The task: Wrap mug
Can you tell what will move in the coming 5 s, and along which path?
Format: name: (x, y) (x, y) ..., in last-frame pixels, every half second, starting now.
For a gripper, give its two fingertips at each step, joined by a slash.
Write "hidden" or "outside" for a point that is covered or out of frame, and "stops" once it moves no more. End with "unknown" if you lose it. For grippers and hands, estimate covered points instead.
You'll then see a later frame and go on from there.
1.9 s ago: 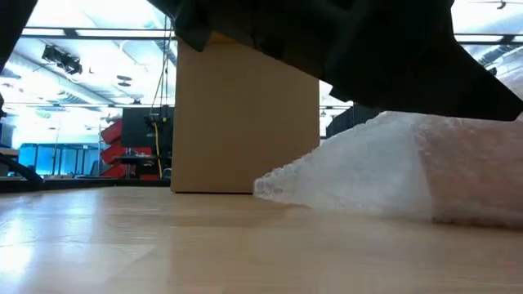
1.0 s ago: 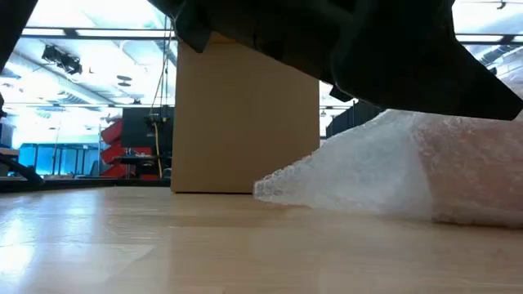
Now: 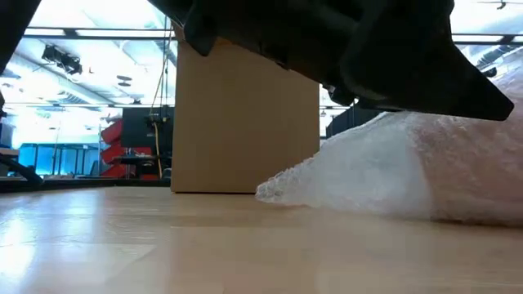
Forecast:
terracotta mug: (489, 166) (489, 166) (483, 167) (472, 167) (463, 166) (452, 166) (451, 166) (455, 166) (449, 166) (456, 166) (456, 166)
bubble wrap sheet: (425, 163) (424, 163) (418, 162) (410, 159) stops
left gripper: (509, 113)/(451, 116) (505, 115)/(448, 117) (498, 115)/(442, 118) (489, 113)/(434, 117) (479, 117)/(426, 118) (472, 116)/(421, 118) (474, 115)/(422, 117) (479, 114)/(426, 117) (472, 116)/(421, 118) (477, 115)/(425, 118) (477, 115)/(425, 118)

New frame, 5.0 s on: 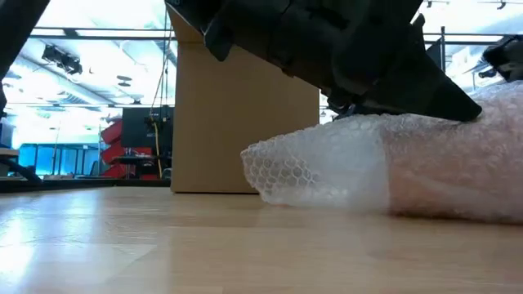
terracotta mug: (456, 166) (445, 166) (425, 164) (409, 159) (405, 154) (409, 152) (412, 153) (413, 153) (412, 153) (411, 154) (407, 154)
bubble wrap sheet: (406, 158) (396, 158) (396, 150) (409, 141) (417, 148) (421, 155) (423, 157) (422, 158) (420, 155) (418, 150) (412, 148)
left gripper: (477, 115)/(425, 118) (458, 109)/(411, 114) (403, 71)/(374, 80) (349, 27)/(338, 36) outside (424, 94)/(411, 93) (418, 106)/(407, 103) (416, 110)/(406, 108) (402, 117)/(393, 114) (376, 127)/(370, 126) (364, 131)/(359, 130)
right gripper: outside (497, 140)/(509, 140) (490, 140)/(501, 142) (485, 136)/(494, 140) (490, 150)/(500, 154) (503, 162)/(512, 165) outside (506, 174)/(516, 184) (502, 171)/(512, 176) (497, 166)/(505, 164) (494, 163)/(500, 157)

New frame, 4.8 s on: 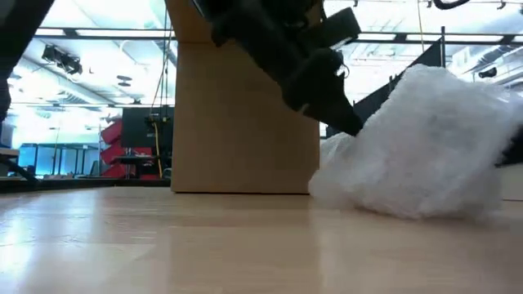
terracotta mug: (410, 154) (401, 155) (393, 155) (385, 156) (379, 157) (372, 157) (350, 157) (318, 157) (316, 147) (356, 136) (415, 142)
bubble wrap sheet: (417, 147) (406, 149) (395, 151) (384, 152) (373, 153) (362, 154) (334, 155) (297, 155) (301, 142) (350, 127) (405, 137)
left gripper: (361, 134)/(357, 132) (367, 127)/(362, 126) (373, 120)/(367, 119) (374, 117)/(367, 117) (372, 117)/(366, 118) (369, 117)/(362, 118) (346, 92)/(339, 92) (278, 95)/(278, 92) (237, 170)/(248, 161) (291, 191)/(299, 179) (331, 200)/(340, 190)
right gripper: (494, 163)/(500, 157) outside outside outside (437, 147)/(445, 140) (435, 151)/(443, 143) (410, 154)/(417, 147) (367, 159)/(374, 152) (346, 136)/(355, 132) (344, 93)/(357, 95) (373, 100)/(387, 101)

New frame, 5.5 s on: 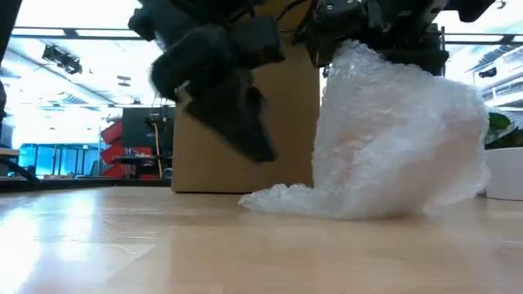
terracotta mug: (402, 144) (384, 145) (381, 145) (369, 145) (372, 145) (374, 146) (377, 146) (389, 147) (396, 147) (420, 148) (429, 148)
bubble wrap sheet: (391, 140) (378, 140) (378, 137) (368, 148) (379, 143) (380, 145) (381, 147) (393, 146) (400, 147) (417, 145) (423, 144)
left gripper: (264, 162)/(274, 157) (284, 156)/(292, 151) (277, 160)/(286, 155) (270, 107)/(276, 100) (311, 65)/(310, 54) (293, 72)/(291, 56) (275, 78)/(272, 58) (264, 89)/(262, 68) (264, 92)/(264, 72) (290, 93)/(298, 71) (319, 101)/(336, 81)
right gripper: (377, 109)/(390, 110) (369, 108)/(382, 109) (392, 78)/(403, 78) (360, 117)/(372, 117) (364, 100)/(376, 100) (358, 110)/(370, 110) (352, 121)/(364, 121) (347, 84)/(368, 80) (368, 114)/(384, 114) (383, 90)/(396, 90) (437, 83)/(449, 84)

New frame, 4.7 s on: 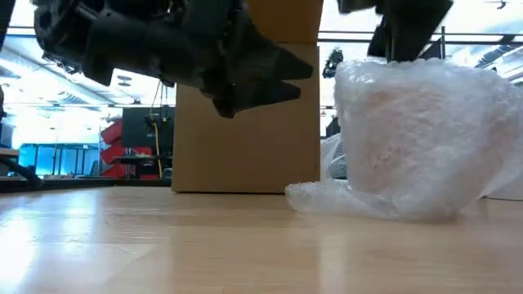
terracotta mug: (429, 148) (429, 148) (417, 147) (420, 147) (420, 147) (418, 148) (427, 147) (435, 146) (436, 145) (429, 145) (437, 145)
bubble wrap sheet: (423, 144) (423, 144) (406, 143) (409, 143) (410, 137) (404, 140) (414, 137) (424, 133) (426, 132) (421, 135) (428, 135)
left gripper: (300, 93)/(312, 71) (332, 106)/(351, 87) (339, 101)/(361, 80) (340, 104)/(359, 86) (345, 115)/(356, 102) (353, 69)/(367, 52) (365, 61)/(374, 39) (378, 54)/(381, 26) (385, 55)/(393, 26) (388, 66)/(411, 41) (353, 81)/(372, 59)
right gripper: (390, 80)/(400, 80) (469, 86)/(482, 87) (397, 105)/(409, 105) (395, 105)/(408, 105) (393, 75)/(405, 77) (388, 98)/(400, 98) (403, 91)/(416, 91) (419, 84)/(431, 84) (422, 80)/(434, 80) (414, 77)/(426, 77) (409, 78)/(422, 78)

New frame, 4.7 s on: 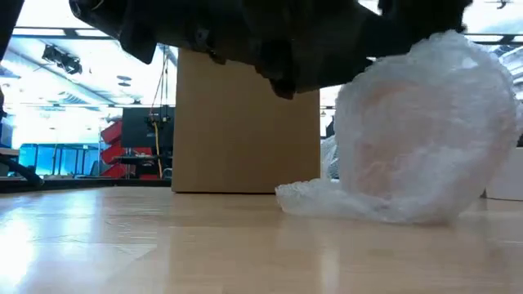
terracotta mug: (427, 145) (444, 145) (458, 145) (459, 146) (455, 147) (453, 148) (452, 148) (456, 148) (462, 148) stops
bubble wrap sheet: (419, 136) (435, 135) (447, 135) (448, 141) (445, 146) (445, 145) (444, 144) (447, 144) (452, 140) (453, 142) (455, 144)
left gripper: (389, 71)/(418, 47) (329, 87)/(341, 67) (289, 92)/(288, 73) (327, 64)/(335, 35) (358, 71)/(385, 42) (385, 76)/(415, 51) (399, 82)/(431, 60) (367, 89)/(387, 68) (337, 87)/(349, 65) (378, 84)/(401, 66) (403, 90)/(432, 74)
right gripper: (411, 75)/(423, 75) (407, 80)/(421, 80) (408, 85)/(422, 85) (421, 95)/(434, 95) (414, 104)/(427, 104) (399, 73)/(411, 74) (402, 73)/(414, 74) (425, 103)/(438, 103) (425, 94)/(439, 94) stops

